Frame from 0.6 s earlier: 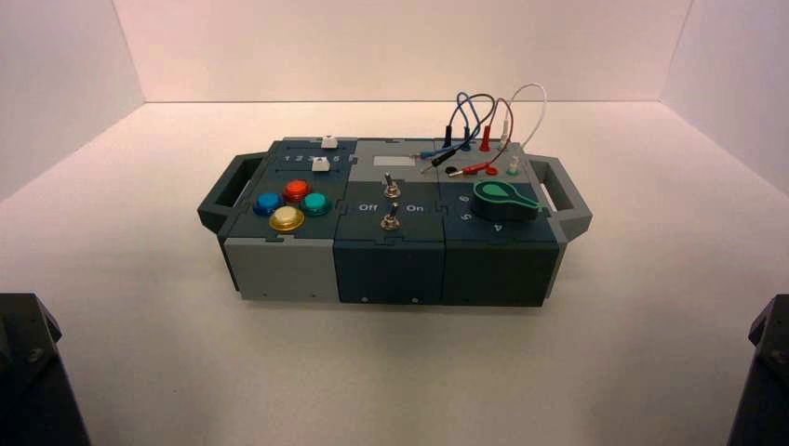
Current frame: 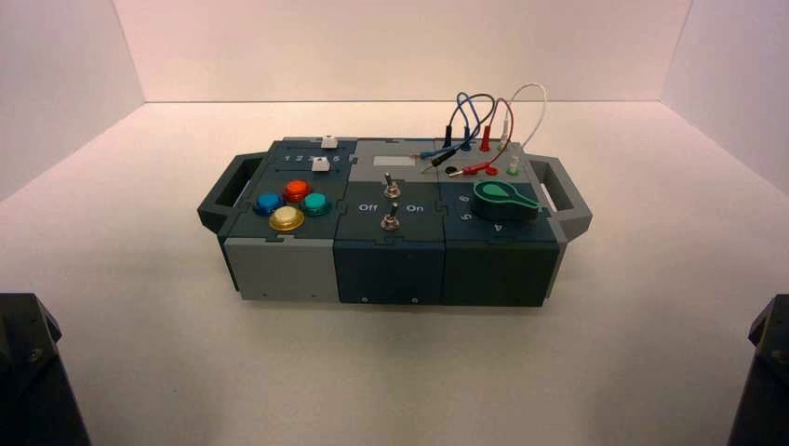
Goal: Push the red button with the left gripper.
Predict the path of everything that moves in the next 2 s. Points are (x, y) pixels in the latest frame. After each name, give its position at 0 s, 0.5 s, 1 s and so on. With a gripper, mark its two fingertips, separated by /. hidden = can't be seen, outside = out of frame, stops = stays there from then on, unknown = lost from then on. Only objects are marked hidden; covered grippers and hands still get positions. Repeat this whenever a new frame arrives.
left gripper: outside outside (240, 67)/(247, 64) (266, 115)/(273, 113) (286, 152)/(292, 150)

